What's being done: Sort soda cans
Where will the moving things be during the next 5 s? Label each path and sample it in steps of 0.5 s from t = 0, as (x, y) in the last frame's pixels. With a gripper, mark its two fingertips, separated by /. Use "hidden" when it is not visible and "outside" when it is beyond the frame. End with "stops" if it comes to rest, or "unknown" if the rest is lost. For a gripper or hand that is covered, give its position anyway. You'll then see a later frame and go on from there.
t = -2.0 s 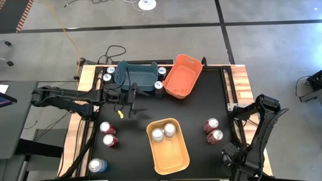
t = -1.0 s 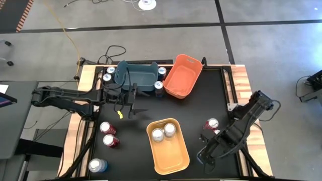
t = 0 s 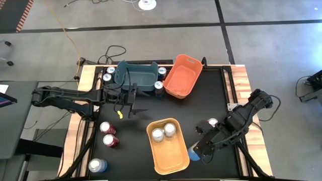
silver and blue can: (196, 152) (176, 143) (177, 143) stops
left gripper: (150, 96)/(148, 110) (150, 97)/(149, 110) (150, 97)/(149, 110) (150, 97)/(149, 110) (150, 97)/(148, 111) (149, 97)/(148, 111) (144, 96)/(143, 109) (133, 95)/(133, 107) (126, 99)/(128, 111) (126, 108)/(127, 120) (127, 109)/(128, 122)
right gripper: (202, 156)/(193, 146) (180, 149)/(173, 138) (181, 149)/(174, 138) (182, 148)/(175, 137) (182, 148)/(176, 137) (183, 150)/(175, 136) (183, 146)/(175, 130) (188, 121)/(185, 105) (182, 94)/(187, 80) (174, 99)/(172, 88) (171, 88)/(171, 85)

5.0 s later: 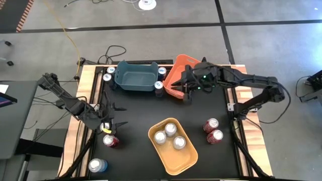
orange plastic basket: (183, 76) (183, 76) (183, 76) (183, 76) (200, 80) (207, 87) (209, 88) stops
left gripper: (127, 109)/(128, 122) (128, 104)/(131, 116) (129, 101)/(133, 113) (129, 102)/(134, 113) (129, 101)/(134, 112) (130, 102)/(134, 113) (125, 103)/(129, 114) (117, 112)/(113, 125) (109, 123)/(102, 141) (107, 150)/(94, 159) (106, 158)/(92, 165)
right gripper: (171, 88)/(171, 85) (177, 93)/(177, 87) (180, 94)/(181, 88) (181, 92)/(181, 89) (193, 93)/(193, 91) (199, 98)/(199, 95) (193, 99)/(192, 94) (186, 92)/(185, 86) (175, 81)/(175, 76) (172, 86)/(172, 81) (172, 88)/(172, 82)

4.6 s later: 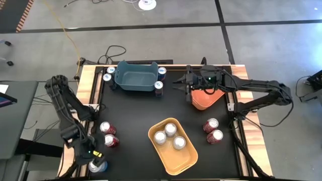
silver and blue can: (98, 165) (98, 165) (98, 165) (98, 165) (99, 165) (100, 165) (102, 165) (103, 164) (103, 164) (104, 163) (109, 159)
left gripper: (107, 156)/(93, 163) (106, 158)/(92, 165) (105, 160)/(91, 167) (105, 161)/(91, 169) (105, 160)/(92, 169) (105, 160)/(94, 170) (105, 159)/(96, 170) (106, 159)/(98, 170) (106, 159)/(97, 170) (107, 158)/(99, 168) (111, 154)/(104, 165)

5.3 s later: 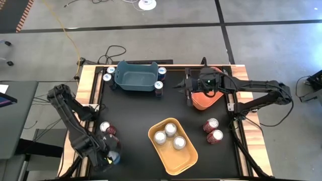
silver and blue can: (160, 138) (160, 138) (163, 140) (166, 150) (170, 156) stops
silver and blue can: (112, 157) (133, 143) (152, 135) (154, 133) (156, 132) (158, 133) stops
left gripper: (114, 151)/(107, 162) (135, 137)/(128, 148) (153, 128)/(147, 139) (155, 127)/(150, 138) (158, 126)/(153, 138) (162, 128)/(156, 140) (157, 124)/(151, 139) (146, 126)/(140, 142) (143, 131)/(138, 146) (146, 128)/(142, 142) (148, 122)/(145, 136)
right gripper: (178, 92)/(172, 87) (184, 88)/(179, 83) (188, 84)/(185, 79) (189, 83)/(186, 78) (189, 83)/(186, 77) (189, 84)/(186, 79) (189, 92)/(188, 87) (184, 116)/(187, 108) (180, 136)/(179, 126) (178, 148)/(171, 137) (176, 158)/(166, 148)

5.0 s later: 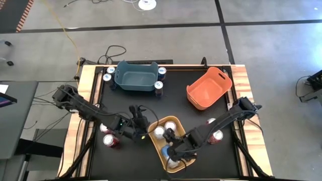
yellow plastic basket: (172, 144) (172, 144) (172, 144) (172, 144) (171, 141) (169, 139) (168, 137) (166, 137) (164, 136) stops
silver and blue can: (170, 156) (171, 156) (171, 156) (170, 156) (167, 152) (165, 149) (163, 146) (160, 144) (157, 142) stops
silver and blue can: (170, 128) (170, 127) (170, 127) (170, 127) (170, 124) (170, 122) (170, 120) stops
silver and blue can: (177, 139) (176, 137) (176, 137) (176, 137) (175, 134) (175, 132) (174, 130) (172, 130) (170, 131) stops
silver and blue can: (159, 133) (159, 133) (159, 133) (159, 132) (159, 130) (159, 127) (159, 125) (158, 124) stops
left gripper: (148, 122)/(145, 136) (147, 113)/(145, 127) (137, 108)/(136, 123) (132, 118)/(127, 132) (132, 119)/(127, 134) stops
right gripper: (176, 158)/(166, 148) (177, 156)/(165, 150) (176, 154)/(164, 153) (175, 152)/(163, 155) (173, 149)/(161, 151) (171, 146)/(159, 147) (169, 144)/(156, 144) (166, 142)/(154, 141) (164, 141)/(151, 138) stops

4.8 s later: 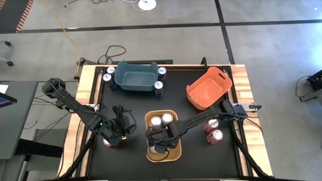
silver and blue can: (156, 142) (156, 141) (153, 140) (150, 138) (147, 133) (149, 136) (149, 136) (146, 131) (147, 129) (149, 129) (151, 129)
left gripper: (131, 121)/(127, 135) (131, 121)/(127, 135) (132, 118)/(131, 132) (134, 114)/(135, 129) (138, 115)/(140, 131) (143, 122)/(142, 139) (146, 124)/(144, 140) (146, 123)/(144, 138) (148, 122)/(145, 136) (151, 122)/(148, 136) (153, 122)/(151, 136)
right gripper: (163, 141)/(150, 138) (163, 140)/(150, 137) (160, 140)/(148, 135) (158, 140)/(147, 133) (155, 136)/(146, 126) (156, 139)/(147, 129) (156, 138)/(147, 129) (154, 135)/(146, 125) (157, 132)/(147, 120) (170, 113)/(164, 101) (180, 96)/(178, 84)

